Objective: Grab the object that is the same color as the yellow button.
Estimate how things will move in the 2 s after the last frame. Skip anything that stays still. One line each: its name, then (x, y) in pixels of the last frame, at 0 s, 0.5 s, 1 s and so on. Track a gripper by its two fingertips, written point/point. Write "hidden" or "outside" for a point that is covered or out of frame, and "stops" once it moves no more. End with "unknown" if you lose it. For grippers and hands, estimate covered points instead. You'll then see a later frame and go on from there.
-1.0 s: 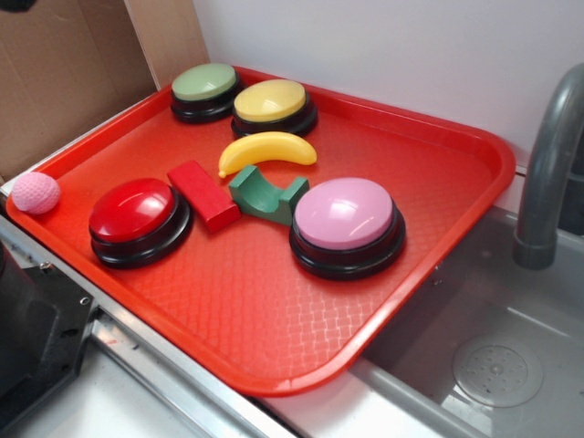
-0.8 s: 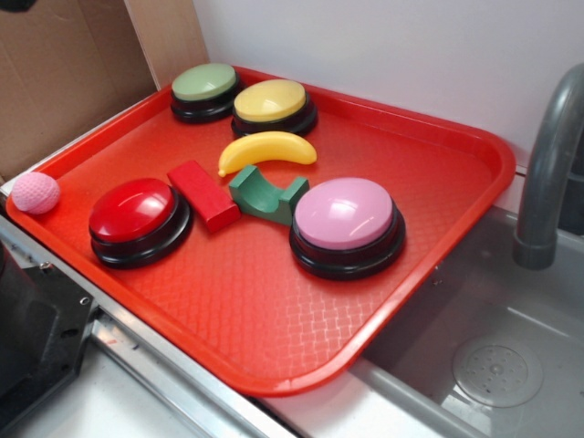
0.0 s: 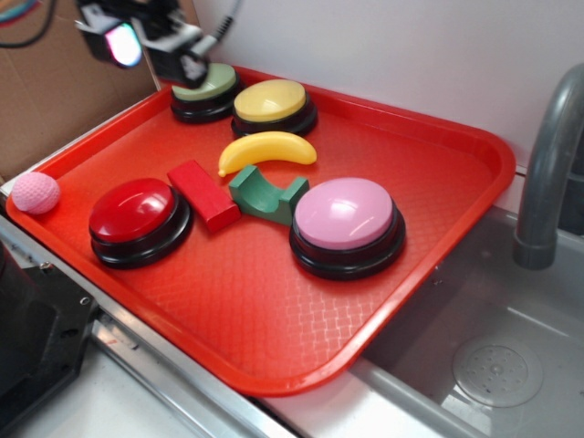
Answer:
yellow toy banana: (266, 150) (266, 150) (266, 148) (268, 135) (266, 130)
robot's right gripper: (134, 68)/(189, 81) (205, 126)/(259, 141) (216, 151)/(267, 166) (229, 153)/(263, 164) (215, 141)/(248, 151)

